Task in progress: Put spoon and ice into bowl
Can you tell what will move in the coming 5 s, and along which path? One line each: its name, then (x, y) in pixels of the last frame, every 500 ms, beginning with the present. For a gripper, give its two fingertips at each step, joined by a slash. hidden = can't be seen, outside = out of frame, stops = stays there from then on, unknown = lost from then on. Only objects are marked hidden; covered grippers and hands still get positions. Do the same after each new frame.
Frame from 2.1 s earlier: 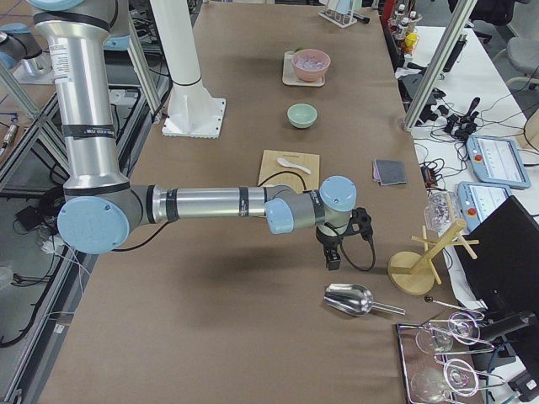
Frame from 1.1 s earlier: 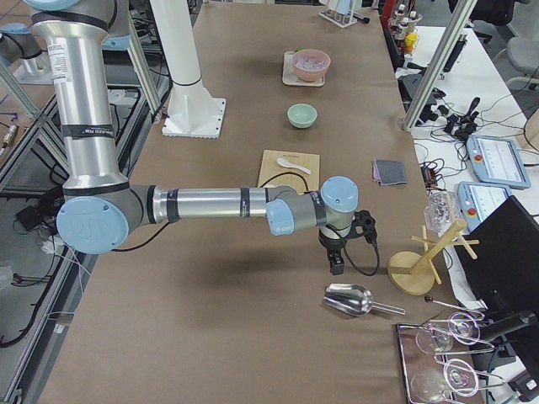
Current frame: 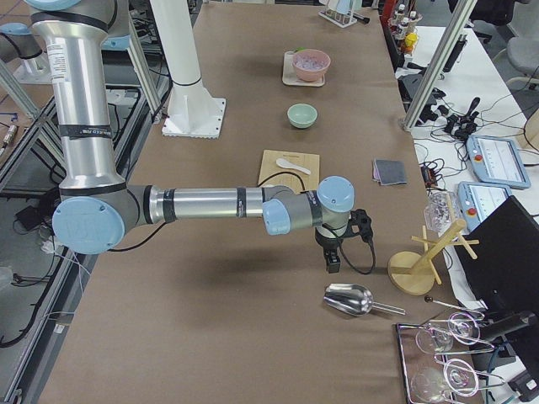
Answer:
white spoon: (293, 165) (293, 165) (293, 165) (293, 165) (293, 165) (293, 165) (293, 165) (293, 165) (293, 165) (293, 165) (297, 153)
right gripper: (334, 273)/(333, 269) (332, 274)/(331, 270) (330, 275)/(329, 272) (323, 271)/(322, 268) (316, 243)/(316, 240) (310, 205)/(310, 202) (304, 175)/(304, 172) (297, 171)/(298, 168) (294, 169)/(294, 165) (295, 170)/(296, 166) (299, 157)/(300, 154)
left gripper: outside outside outside outside outside outside (319, 29)/(319, 26) (318, 38)/(318, 36) (318, 45)/(318, 42) stops

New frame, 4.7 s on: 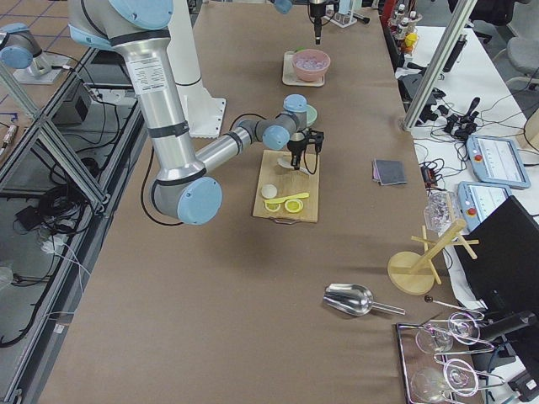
white spoon: (293, 165) (299, 146) (304, 128) (305, 122) (307, 118) hidden hidden hidden (307, 119) stops
right gripper: (296, 170)/(296, 167) (301, 150)/(302, 147) (306, 132)/(307, 129) (306, 125)/(307, 123) (307, 123)/(308, 121) (315, 147)/(316, 145) (322, 172)/(322, 169) (325, 196)/(325, 194) (327, 215)/(327, 212) (328, 218)/(328, 215) (328, 221)/(328, 218)
left gripper: (318, 45)/(318, 42) (317, 45)/(317, 42) (316, 45)/(316, 43) (313, 52)/(313, 49) (310, 58)/(310, 55) (308, 62)/(308, 59) stops

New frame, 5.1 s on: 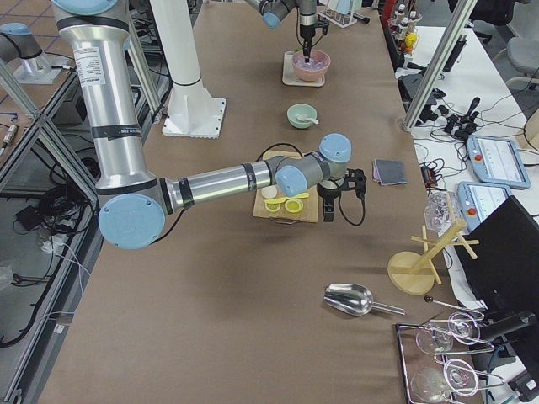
clear ice cube: (308, 66) (309, 69) (306, 86) (302, 103) (301, 109) (300, 116) stops
right gripper: (328, 222)/(328, 219) (327, 236)/(327, 233) (326, 241)/(326, 238) (324, 246)/(324, 242) (327, 244)/(327, 240) (330, 242)/(330, 238) (332, 244)/(332, 241) (334, 251)/(334, 247) (335, 257)/(335, 253) (335, 262)/(335, 259) (334, 265)/(334, 262)
left gripper: (307, 63)/(307, 61) (309, 70)/(309, 68) (306, 86)/(306, 84) (302, 104)/(302, 101) (307, 77)/(307, 74) (313, 49)/(313, 46) (313, 29)/(313, 26) (307, 17)/(307, 14) outside outside outside

